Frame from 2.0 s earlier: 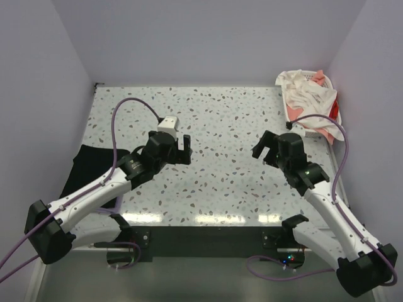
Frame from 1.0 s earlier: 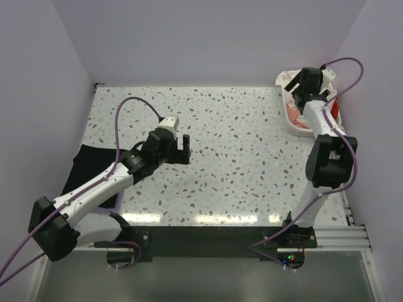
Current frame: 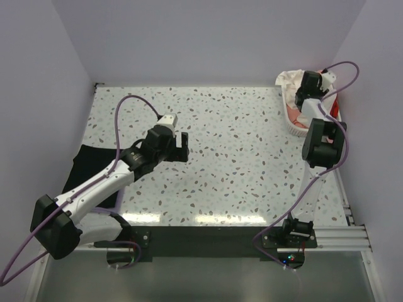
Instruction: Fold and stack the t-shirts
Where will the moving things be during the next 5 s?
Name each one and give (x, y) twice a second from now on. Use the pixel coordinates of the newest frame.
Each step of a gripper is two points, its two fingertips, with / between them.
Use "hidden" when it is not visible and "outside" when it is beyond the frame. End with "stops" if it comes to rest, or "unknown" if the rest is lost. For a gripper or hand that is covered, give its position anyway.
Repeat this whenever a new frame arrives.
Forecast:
white t-shirt with red logo: (311, 102) (310, 101) (310, 101) (311, 100) (312, 98) (311, 93) (291, 84) (251, 95) (228, 129) (225, 133) (225, 133)
robot's left gripper: (167, 149)/(188, 150) (166, 149)/(187, 150) (166, 149)/(188, 150) (167, 149)/(188, 151) (166, 150)/(188, 151) (166, 150)/(188, 151) (166, 150)/(187, 151) (164, 148)/(186, 149) (162, 147)/(184, 148) (176, 158)/(195, 156) (192, 157)/(203, 155)
robot's right gripper: (307, 92)/(314, 98) (313, 96)/(313, 96) (315, 100)/(315, 100) (321, 91)/(321, 91) (331, 73)/(331, 73) (334, 60)/(334, 60) (330, 34)/(330, 34) (259, 45)/(259, 45) (234, 80)/(250, 84) (258, 131)/(270, 136) (257, 141)/(265, 145)

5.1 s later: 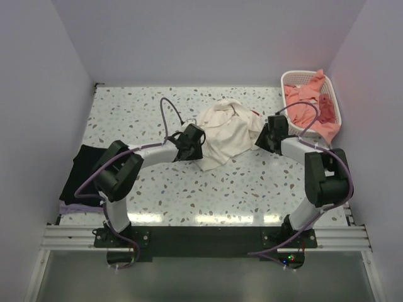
white t-shirt with red logo: (225, 133) (215, 130) (203, 149) (200, 135) (200, 136) (200, 136) (200, 136) (200, 135) (192, 137) (193, 136) (202, 130)
robot's left gripper: (194, 156)/(201, 155) (166, 129)/(166, 129) (138, 107)/(138, 107) (149, 92)/(153, 90) (136, 136)/(146, 129) (148, 173)/(156, 167) (155, 179)/(162, 175) (154, 169)/(154, 169) (123, 148)/(123, 148) (122, 148)/(122, 148) (111, 115)/(111, 115)
robot's right gripper: (257, 143)/(263, 145) (266, 133)/(266, 133) (279, 127)/(279, 127) (277, 133)/(277, 133) (271, 130)/(280, 135) (273, 126)/(282, 132) (272, 127)/(281, 133) (272, 128)/(281, 134) (264, 149)/(273, 154) (255, 169)/(256, 170) (273, 118)/(273, 118)

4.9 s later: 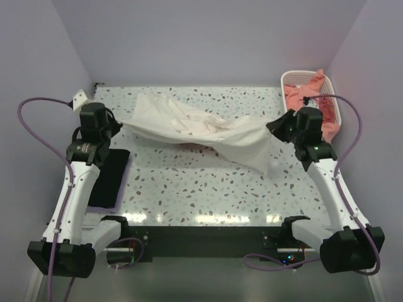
white t-shirt with red logo: (203, 130) (197, 127) (200, 102) (204, 77) (214, 101) (218, 124) (216, 125) (215, 126) (215, 126) (215, 126) (216, 129)
robot's left gripper: (114, 121)/(114, 121) (81, 78)/(81, 78) (92, 57)/(92, 57) (98, 27)/(98, 27) (115, 93)/(115, 93) (136, 150)/(141, 145) (132, 159)/(137, 154) (134, 160)/(139, 154) (137, 154)/(137, 154) (137, 154)/(137, 154) (134, 150)/(134, 149)
robot's right gripper: (268, 125)/(268, 125) (303, 89)/(303, 89) (313, 69)/(313, 69) (288, 35)/(288, 35) (290, 88)/(290, 88) (268, 150)/(278, 159) (260, 171)/(270, 179) (259, 172)/(269, 180) (256, 180)/(264, 185) (258, 181)/(258, 181) (266, 180)/(266, 180)

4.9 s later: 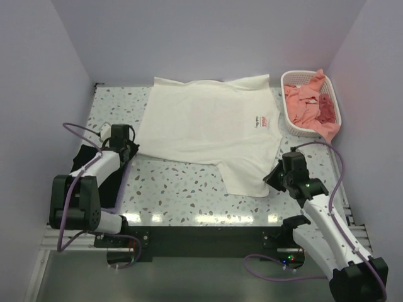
white t-shirt with red logo: (216, 128) (216, 134) (215, 138) (213, 127) (213, 125) (213, 124) stops
robot's left gripper: (134, 150)/(134, 150) (129, 154)/(129, 154) (135, 153)/(135, 153) (143, 131)/(143, 131) (141, 132)/(141, 132) (141, 132)/(141, 132) (142, 130)/(142, 130) (141, 129)/(141, 129) (141, 128)/(141, 127) (143, 127)/(144, 127) (141, 126)/(150, 117)
robot's right gripper: (265, 179)/(265, 179) (271, 187)/(271, 187) (268, 175)/(268, 175) (260, 137)/(260, 137) (266, 132)/(266, 132) (265, 127)/(265, 127) (265, 119)/(265, 119) (270, 121)/(270, 121) (271, 123)/(271, 123) (269, 127)/(269, 127) (267, 113)/(274, 118)

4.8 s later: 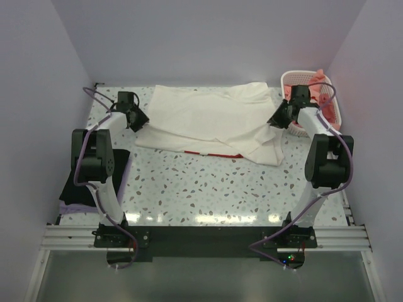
robot's left gripper: (142, 127)/(147, 121) (141, 128)/(150, 118) (149, 140)/(159, 131) (150, 142)/(160, 134) (151, 141)/(160, 133) (152, 142)/(161, 134) (153, 138)/(162, 129) (152, 133)/(160, 125) (147, 135)/(156, 127) (147, 138)/(155, 130) (145, 141)/(153, 133)
robot's right gripper: (269, 122)/(271, 123) (267, 121)/(273, 126) (259, 139)/(265, 143) (261, 138)/(266, 142) (262, 124)/(262, 124) (255, 104)/(255, 104) (251, 110)/(258, 115) (267, 128)/(274, 133) (272, 150)/(281, 155) (272, 158)/(276, 160) (277, 159)/(277, 159)

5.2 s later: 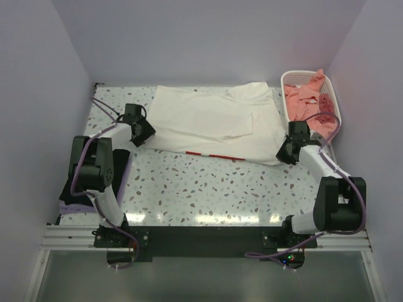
white t-shirt with red logo: (215, 123) (215, 123) (213, 126) (213, 126) (213, 126) (213, 126) (213, 126) (213, 126) (213, 126) (213, 127) (212, 130)
robot's left gripper: (144, 142)/(153, 134) (143, 143)/(151, 135) (141, 147)/(149, 139) (152, 135)/(161, 127) (155, 136)/(164, 129) (156, 136)/(164, 129) (157, 136)/(165, 128) (157, 139)/(165, 132) (174, 137)/(178, 133) (171, 156)/(174, 153) (166, 162)/(170, 158)
robot's right gripper: (281, 159)/(281, 159) (281, 161)/(283, 162) (271, 153)/(276, 156) (246, 140)/(251, 142) (229, 136)/(233, 138) (223, 125)/(228, 127) (214, 119)/(220, 122) (220, 121)/(226, 123) (229, 142)/(235, 144) (240, 163)/(246, 165) (247, 170)/(253, 172)

